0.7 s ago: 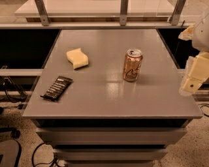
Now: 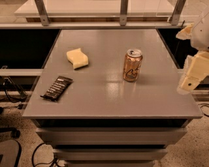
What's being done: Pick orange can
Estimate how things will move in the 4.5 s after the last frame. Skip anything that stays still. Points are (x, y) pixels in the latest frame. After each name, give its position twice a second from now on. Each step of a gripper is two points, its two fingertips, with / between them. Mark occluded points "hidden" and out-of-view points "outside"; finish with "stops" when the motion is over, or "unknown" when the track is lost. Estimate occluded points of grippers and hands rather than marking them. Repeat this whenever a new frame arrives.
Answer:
orange soda can: (133, 65) (133, 65) (133, 65) (133, 65) (133, 65) (133, 65) (132, 65) (132, 65) (132, 62) (134, 57)
robot gripper: (182, 92)/(177, 36) (169, 87)/(163, 36) (157, 83)/(150, 36) (147, 79)/(140, 37) (144, 79)/(138, 40) (140, 79)/(133, 44) (134, 76)/(129, 49) (129, 73)/(127, 53) (129, 69)/(127, 50) (130, 62)/(129, 44)

